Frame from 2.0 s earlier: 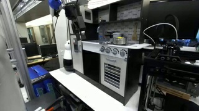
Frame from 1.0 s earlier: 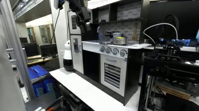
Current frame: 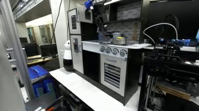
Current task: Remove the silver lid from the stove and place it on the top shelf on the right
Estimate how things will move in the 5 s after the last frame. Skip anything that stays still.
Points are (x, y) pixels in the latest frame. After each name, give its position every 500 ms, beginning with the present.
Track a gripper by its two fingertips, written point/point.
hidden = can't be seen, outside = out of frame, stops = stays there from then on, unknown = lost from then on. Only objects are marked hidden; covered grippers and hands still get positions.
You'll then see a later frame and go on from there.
black robot gripper: (100, 31)/(106, 31) (102, 32)/(107, 32) (103, 33)/(107, 33) (105, 34)/(106, 34) (105, 36)/(105, 35) (104, 37)/(104, 36) (105, 40)/(105, 39) (106, 43)/(106, 41) (106, 42)/(106, 42) (106, 42)/(106, 41) (105, 39)/(106, 39)

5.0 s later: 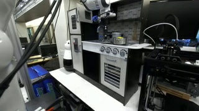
silver lid: (106, 40) (104, 33) (103, 24) (110, 21) (116, 18) (122, 15) (123, 15) (125, 16) (125, 18) stops
black robot gripper: (105, 39)/(106, 39) (103, 32)/(104, 31) (102, 23)/(103, 23) (108, 20)/(110, 19) (114, 17)/(116, 16) (120, 14)/(122, 14) (122, 14)/(123, 13) (123, 14)/(125, 14) (125, 16)/(126, 16) (125, 16)/(128, 16) (122, 14)/(128, 13)

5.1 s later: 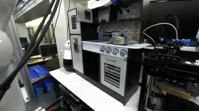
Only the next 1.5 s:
black robot gripper: (121, 14)/(128, 12) (112, 13)/(119, 10) (104, 13)/(110, 8) (96, 13)/(102, 7)

